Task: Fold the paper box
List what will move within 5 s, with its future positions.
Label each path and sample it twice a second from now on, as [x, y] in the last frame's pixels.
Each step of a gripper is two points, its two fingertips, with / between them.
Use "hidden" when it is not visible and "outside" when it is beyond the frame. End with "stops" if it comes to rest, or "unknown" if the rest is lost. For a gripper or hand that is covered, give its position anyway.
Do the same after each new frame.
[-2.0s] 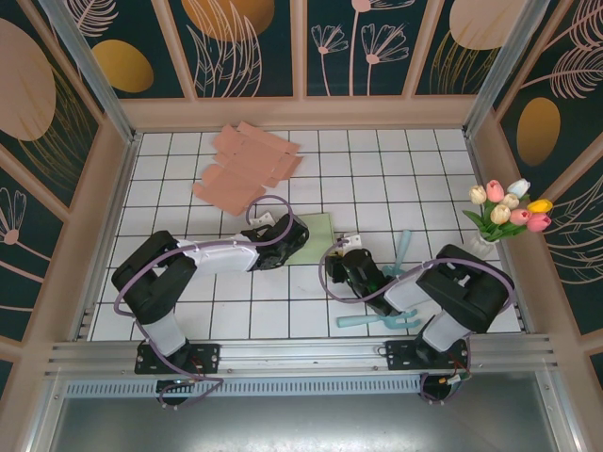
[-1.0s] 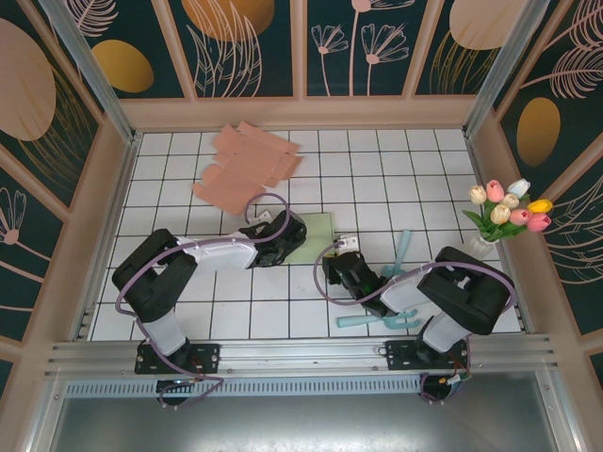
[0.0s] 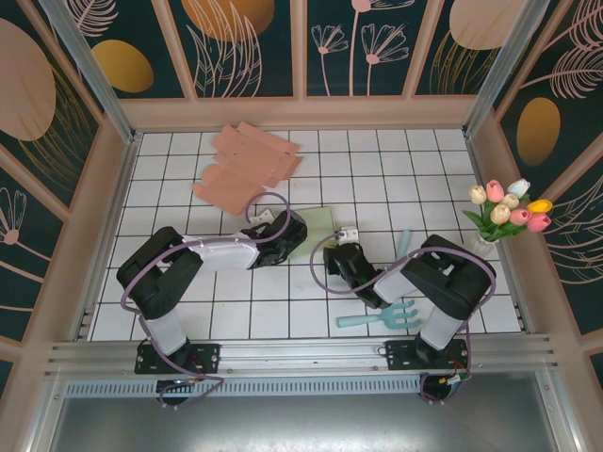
robot's right gripper: [329, 248]/[337, 247] [324, 248]/[337, 246] [322, 255]/[337, 252] [324, 251]/[339, 249] [327, 250]/[340, 249] [326, 251]/[339, 250] [325, 252]/[337, 250] [325, 252]/[337, 251] [325, 244]/[337, 242] [323, 240]/[336, 239] [326, 236]/[338, 235]

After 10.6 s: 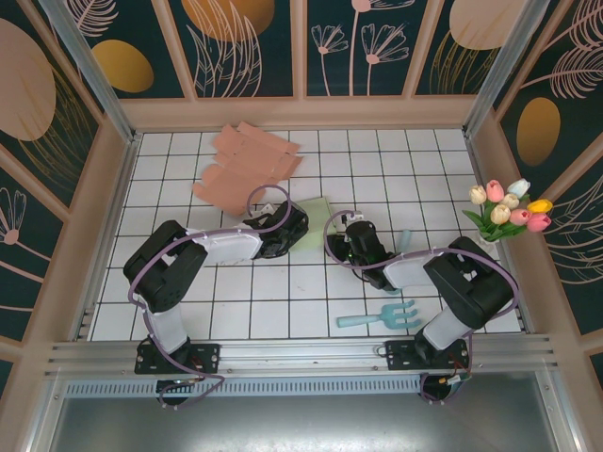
green paper box: [310, 223] [310, 222] [310, 219] [306, 217] [308, 218] [308, 218] [304, 220] [300, 222] [296, 220] [294, 213] [295, 214]
robot's left gripper: [283, 242]/[298, 229] [283, 242]/[298, 229] [283, 240]/[298, 226] [283, 238]/[297, 225] [283, 238]/[298, 225] [287, 237]/[301, 224] [285, 245]/[303, 233] [272, 202]/[293, 195] [292, 193]/[310, 190] [315, 197]/[331, 195] [270, 188]/[288, 184]
robot's right gripper: [328, 238]/[338, 238] [328, 238]/[338, 237] [324, 231]/[336, 230] [318, 224]/[333, 223] [317, 228]/[334, 227] [319, 226]/[325, 226] [321, 226]/[326, 226] [334, 222]/[334, 222] [325, 214]/[326, 214] [327, 215]/[328, 215] [333, 234]/[333, 234]

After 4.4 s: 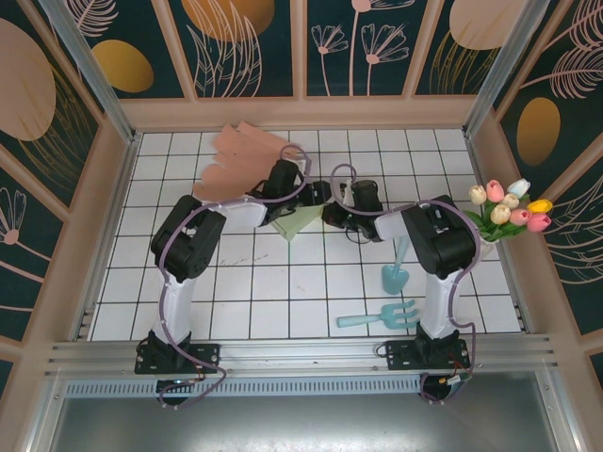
green paper box: [294, 213] [295, 214] [298, 215] [297, 216] [299, 218] [312, 211] [340, 196] [360, 195] stops
pink cardboard box blank: [247, 168] [247, 168] [247, 168] [247, 168] [247, 168] [247, 168] [247, 168] [247, 168] [247, 168] [247, 168] [234, 166]
robot's left gripper: [313, 192]/[329, 190] [273, 182]/[292, 177] [272, 214]/[288, 210] [270, 214]/[285, 207] [257, 207]/[273, 199] [278, 231]/[294, 224] [313, 196]/[328, 190] [315, 198]/[335, 194] [240, 201]/[263, 202] [230, 211]/[250, 217] [237, 213]/[238, 213]
robot's right gripper: [323, 214]/[323, 214] [339, 227]/[339, 227] [309, 243]/[309, 243] [298, 238]/[298, 238] [315, 210]/[332, 210] [320, 207]/[335, 205] [354, 198]/[366, 201] [377, 184]/[393, 189] [356, 187]/[374, 188] stops

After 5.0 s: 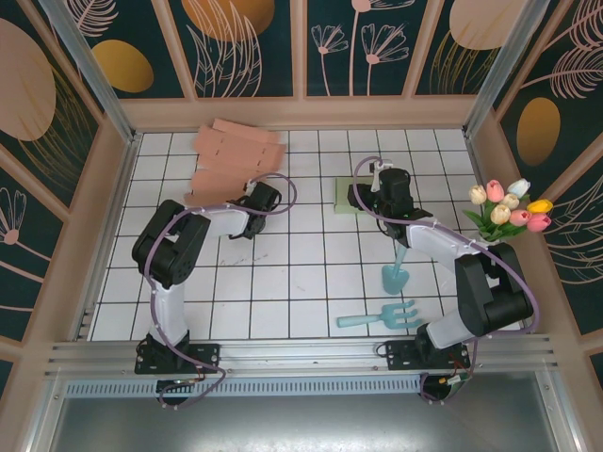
pink cardboard box blank: [234, 166] [256, 179] [312, 203] [312, 204] [307, 200] [306, 198] [315, 217] [314, 235] [301, 243] stops
robot's left gripper: [237, 213]/[238, 213] [272, 235]/[272, 235] [310, 242]/[323, 243] [294, 212]/[312, 213] [255, 193]/[272, 188] [249, 177]/[264, 172] [270, 178]/[271, 178] [254, 194]/[255, 194] [253, 210]/[254, 210] stops
robot's right gripper: [353, 188]/[370, 188] [346, 189]/[363, 189] [357, 215]/[374, 217] [356, 219]/[373, 222] [333, 193]/[350, 195] [329, 181]/[345, 181] [318, 151]/[335, 146] [291, 160]/[300, 147] [304, 201]/[307, 184] [320, 207]/[321, 193] [326, 200]/[326, 200]

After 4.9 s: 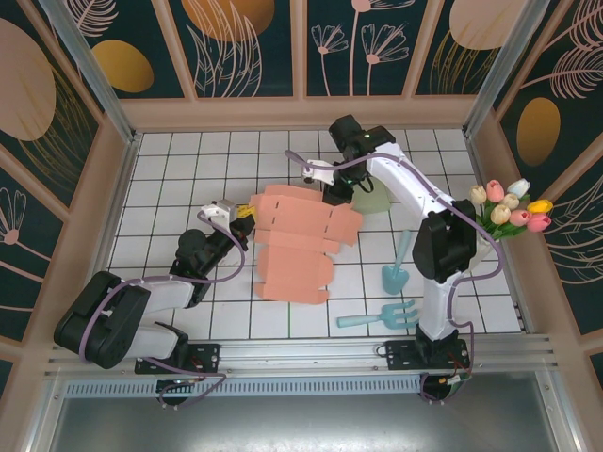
pink cardboard box blank: [302, 242] [293, 244] [297, 244] [298, 245] [301, 248] [304, 245] [307, 240] [304, 229] [304, 226] [308, 230] [311, 234]
robot's left gripper: [253, 208]/[254, 208] [234, 201]/[239, 201] [232, 192]/[235, 191] [266, 196]/[267, 195] [260, 192]/[260, 192] [284, 189]/[285, 189] [278, 193]/[280, 193] [257, 221]/[259, 221] [258, 221]/[259, 220] [264, 215]/[268, 214] [233, 232]/[242, 230]
robot's right gripper: [326, 201]/[327, 197] [318, 200]/[318, 200] [322, 206]/[322, 206] [323, 207]/[323, 206] [325, 207]/[325, 207] [326, 203]/[326, 203] [328, 201]/[328, 200] [328, 191]/[328, 191] [329, 191]/[329, 190] [330, 188]/[330, 188] [320, 197]/[320, 196]

